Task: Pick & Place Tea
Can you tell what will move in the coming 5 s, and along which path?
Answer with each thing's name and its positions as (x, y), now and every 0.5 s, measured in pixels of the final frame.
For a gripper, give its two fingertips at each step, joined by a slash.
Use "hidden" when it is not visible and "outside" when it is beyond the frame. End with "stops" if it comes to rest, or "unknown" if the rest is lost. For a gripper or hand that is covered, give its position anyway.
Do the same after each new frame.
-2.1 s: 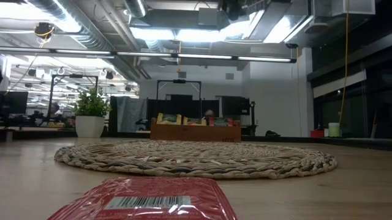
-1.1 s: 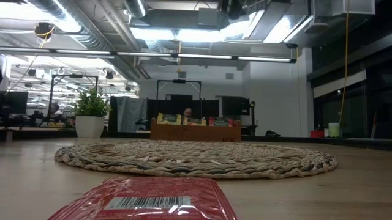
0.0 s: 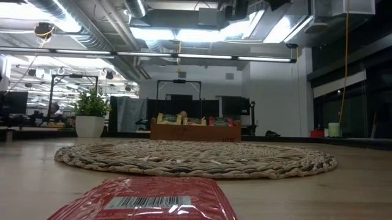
orange tea packet: hidden hidden hidden hidden hidden hidden (196, 7) (197, 29) (198, 51) (197, 73) (194, 98)
robot's left gripper: outside outside outside outside outside outside (185, 3)/(185, 3) (181, 21)/(181, 21) (191, 44)/(191, 44) (192, 67)/(192, 67) (186, 93)/(186, 93)

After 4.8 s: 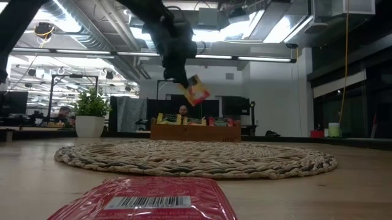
orange tea packet: (194, 90) (193, 108) (191, 112) (193, 108) (192, 108) (192, 109) (191, 113) (194, 120) (197, 126) stops
robot's left gripper: (187, 86)/(187, 86) (185, 104)/(185, 104) (183, 107)/(183, 107) (187, 100)/(187, 100) (185, 103)/(185, 103) (185, 103)/(185, 103) (183, 106)/(183, 106) (187, 106)/(187, 105) (187, 103)/(187, 101) (191, 65)/(191, 62) (187, 22)/(188, 19)

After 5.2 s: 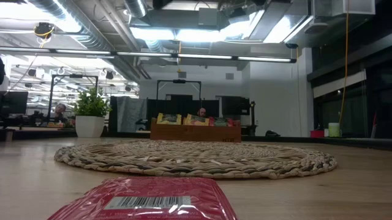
robot's left gripper: (198, 0)/outside outside (119, 10)/outside outside outside (115, 52)/(101, 14) (160, 43)/(144, 26) (120, 142)/(44, 140) (156, 171)/(90, 183) (165, 147)/(95, 153) (151, 166)/(66, 179)

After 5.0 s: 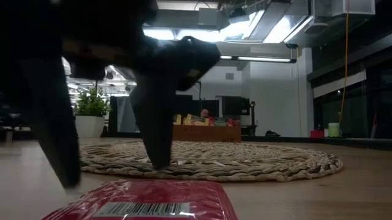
red tea packet: (149, 205) (95, 203) (157, 101) hidden hidden hidden hidden hidden hidden hidden hidden
round woven placemat: (196, 161) (196, 161) (197, 135) (221, 147) (239, 157) stops
robot's left gripper: (151, 166)/(66, 179) (101, 214)/outside (138, 116)/(137, 116) outside outside outside outside outside outside outside outside

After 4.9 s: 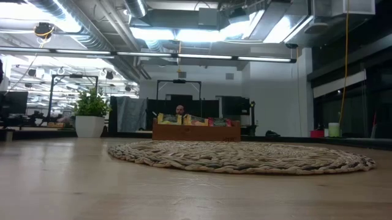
robot's right gripper: outside outside outside outside outside outside outside outside outside outside (225, 40)/(225, 40)

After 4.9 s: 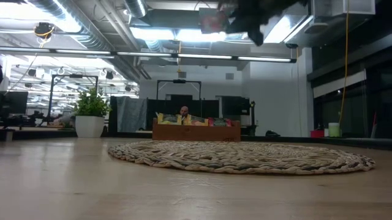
red tea packet: (214, 22) (215, 59) (217, 82) (220, 96) (223, 110) (224, 118) (222, 124) stops
robot's right gripper: (226, 31)/(226, 31) (229, 70)/(229, 70) (229, 86)/(229, 86) (234, 101)/(234, 101) (239, 114)/(239, 114) (238, 114)/(237, 114) (235, 114)/(233, 114) (229, 108)/(228, 108) (208, 57)/(208, 57) (187, 4)/(187, 4) outside

